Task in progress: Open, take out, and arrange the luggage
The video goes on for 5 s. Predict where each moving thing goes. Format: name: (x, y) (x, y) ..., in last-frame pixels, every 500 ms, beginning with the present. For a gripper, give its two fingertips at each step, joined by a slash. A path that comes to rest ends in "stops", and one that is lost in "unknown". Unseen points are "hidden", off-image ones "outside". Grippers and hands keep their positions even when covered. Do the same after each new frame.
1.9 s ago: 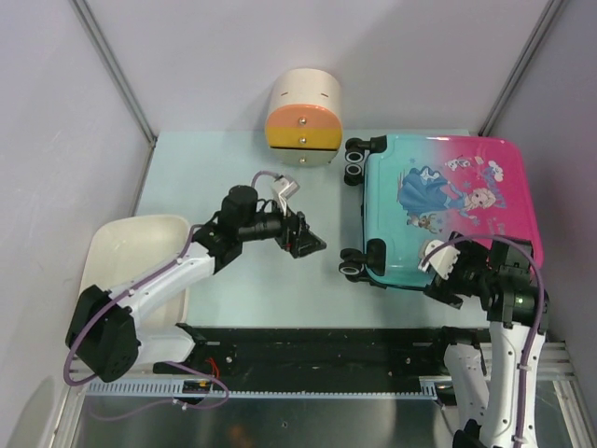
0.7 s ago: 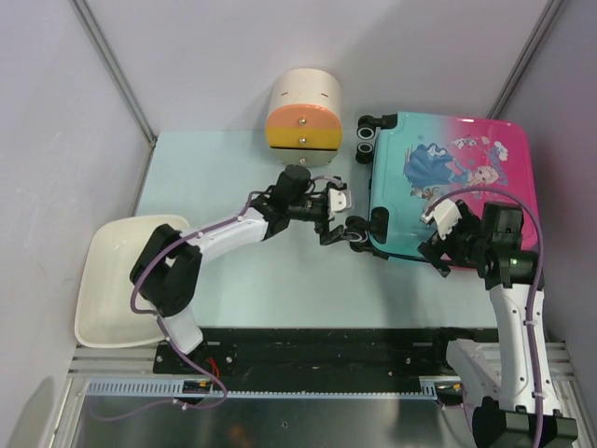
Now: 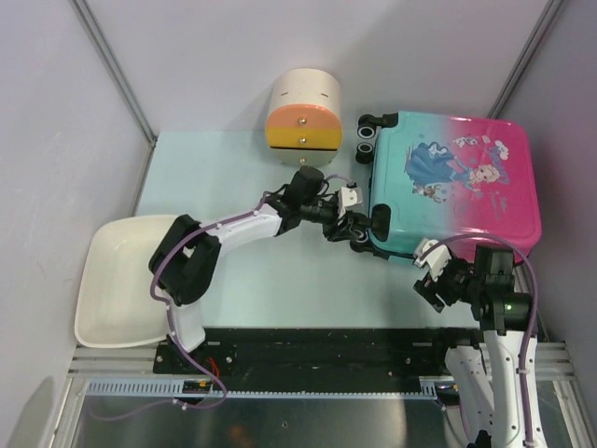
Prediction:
teal and pink suitcase: (448, 189) (455, 184) (459, 181) (449, 167) (446, 150) (446, 137) (441, 139) stops
cream plastic tub: (132, 281) (132, 281) (132, 281) (132, 281) (132, 281) (132, 281) (132, 281) (132, 281) (132, 281) (132, 281) (179, 259)
robot's left gripper: (358, 223)/(359, 238) (365, 189)/(368, 203) (362, 160)/(371, 183) (294, 153)/(314, 170) (340, 179)/(364, 187) (366, 199)/(384, 200) (373, 208)/(373, 208) (346, 213)/(369, 220) (218, 185)/(248, 189) (172, 256)/(202, 250) (231, 237)/(231, 237)
robot's right gripper: (418, 291)/(432, 269) (420, 276)/(432, 260) (435, 225)/(463, 208) (448, 135)/(484, 120) (467, 76)/(507, 65) (494, 52)/(535, 43) (515, 50)/(555, 41) (496, 76)/(535, 64) (477, 106)/(523, 91) (452, 158)/(491, 146) (451, 164)/(489, 151)

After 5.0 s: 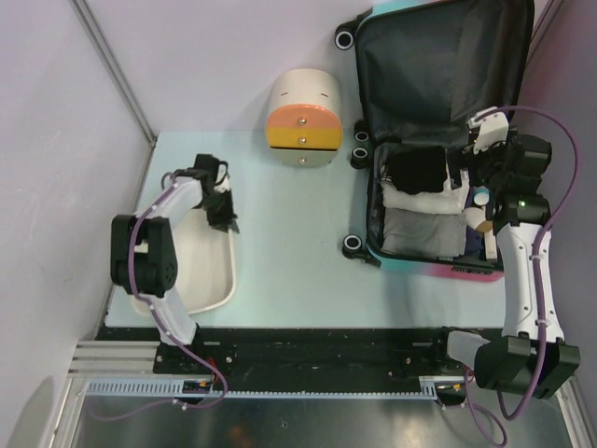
cream plastic tub: (183, 257) (254, 237) (265, 232) (276, 227) (285, 222) stops
black garment: (416, 170) (416, 170) (416, 170) (416, 170) (416, 170) (415, 169) (407, 164) (387, 151) (321, 167) (274, 197) (280, 206)
robot's left gripper: (237, 233)/(237, 233) (303, 216)/(303, 216) (326, 209)/(348, 205) (297, 175)/(322, 179) (277, 164)/(302, 170) (268, 169)/(294, 174) (264, 169)/(291, 173) (257, 165)/(284, 169) (236, 171)/(264, 174) (217, 179)/(245, 179) (215, 181)/(243, 181)
robot's right gripper: (451, 165)/(488, 152) (446, 180)/(481, 168) (431, 194)/(462, 183) (432, 174)/(462, 181) (431, 163)/(455, 176) (421, 157)/(441, 168) (424, 158)/(425, 158) (404, 133)/(405, 134) (317, 147)/(318, 147) (279, 184)/(279, 184) (283, 195)/(304, 201)

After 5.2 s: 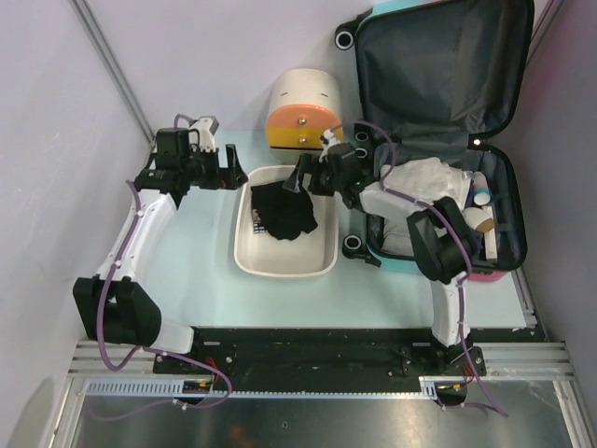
white towel: (424, 187) (424, 187) (424, 187) (424, 187) (424, 188) (433, 158) (381, 163) (309, 181) (277, 207) (280, 225) (282, 227)
robot's left gripper: (218, 177)/(246, 178) (233, 170)/(258, 179) (263, 177)/(284, 191) (264, 175)/(285, 189) (262, 174)/(284, 188) (262, 174)/(283, 188) (244, 172)/(266, 179) (221, 180)/(244, 180) (213, 187)/(235, 185) (216, 200)/(237, 197) (230, 220)/(247, 218)
robot's right gripper: (286, 184)/(309, 187) (391, 151)/(418, 145) (424, 207)/(450, 197) (412, 209)/(430, 186) (422, 208)/(431, 186) (438, 157)/(439, 155) (390, 132)/(392, 129) (293, 143)/(294, 139) (282, 215)/(282, 212) (285, 246)/(293, 217) (285, 208)/(301, 193)

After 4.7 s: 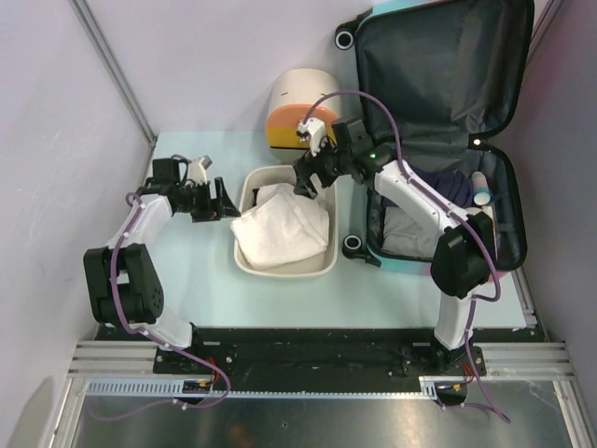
white towel: (282, 227) (282, 227) (283, 227) (288, 220) (290, 218) (292, 216) (294, 215) (295, 214) (297, 209) (288, 225) (281, 234)
robot's left gripper: (222, 218)/(240, 214) (233, 223)/(247, 222) (242, 223)/(242, 223) (255, 201)/(255, 201) (267, 180)/(267, 180) (255, 191)/(275, 198) (262, 215)/(282, 215) (281, 218)/(281, 218) (284, 209)/(285, 209) (265, 238)/(269, 237) (240, 214)/(265, 214)
robot's right gripper: (294, 193)/(311, 173) (279, 214)/(294, 199) (285, 205)/(285, 205) (314, 198)/(314, 198) (325, 190)/(325, 190) (327, 198)/(327, 198) (326, 196)/(326, 196) (326, 196)/(326, 196) (325, 184)/(325, 184) (316, 213)/(316, 213) (308, 208)/(323, 197)

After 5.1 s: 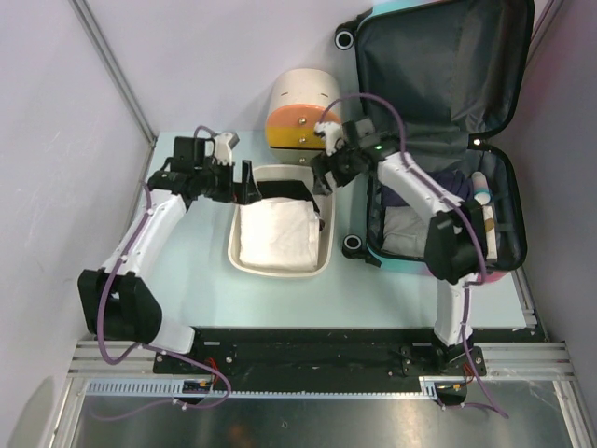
grey garment: (424, 232) (424, 232) (425, 232) (428, 229) (424, 216) (386, 177) (295, 199) (287, 201) stops
robot's left gripper: (234, 194)/(260, 198) (248, 187)/(272, 195) (253, 185)/(276, 192) (253, 185)/(276, 192) (254, 186)/(277, 192) (243, 183)/(267, 186) (210, 188)/(233, 183) (208, 195)/(231, 190) (217, 176)/(241, 176) (263, 178)/(285, 186) (252, 185)/(276, 189)
robot's right gripper: (315, 193)/(334, 179) (407, 221)/(422, 202) (412, 239)/(419, 226) (425, 223)/(425, 223) (426, 211)/(426, 211) (385, 163)/(385, 163) (291, 192)/(291, 192) (279, 200)/(287, 184) (339, 157)/(360, 136) (397, 212)/(420, 203) (380, 215)/(404, 209)

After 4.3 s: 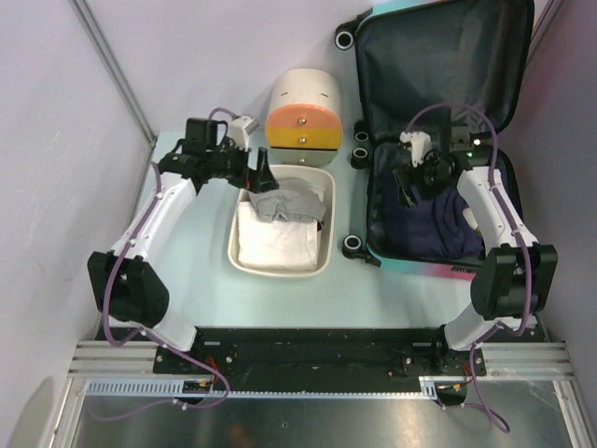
navy garment: (432, 211) (432, 211) (432, 211) (432, 210) (434, 205) (407, 195) (368, 192) (317, 206) (284, 213) stops
white bottle with tan cap: (479, 219) hidden hidden hidden (479, 219) (460, 218) hidden (445, 217) stops
robot's left gripper: (255, 176)/(277, 185) (259, 181)/(282, 187) (241, 184)/(265, 186) (236, 185)/(261, 185) (229, 201)/(253, 198) (221, 225)/(243, 217) (239, 235)/(251, 228) (243, 236)/(254, 228) (243, 240)/(255, 231) (203, 228)/(223, 212) (241, 172)/(264, 180)
robot's right gripper: (400, 203)/(420, 191) (382, 211)/(407, 206) (388, 217)/(411, 212) (390, 218)/(411, 215) (405, 207)/(408, 208) (398, 179)/(401, 180) (352, 179)/(355, 180) (289, 199)/(292, 200) (249, 206)/(252, 208) (235, 204)/(255, 205) (304, 165)/(321, 161)

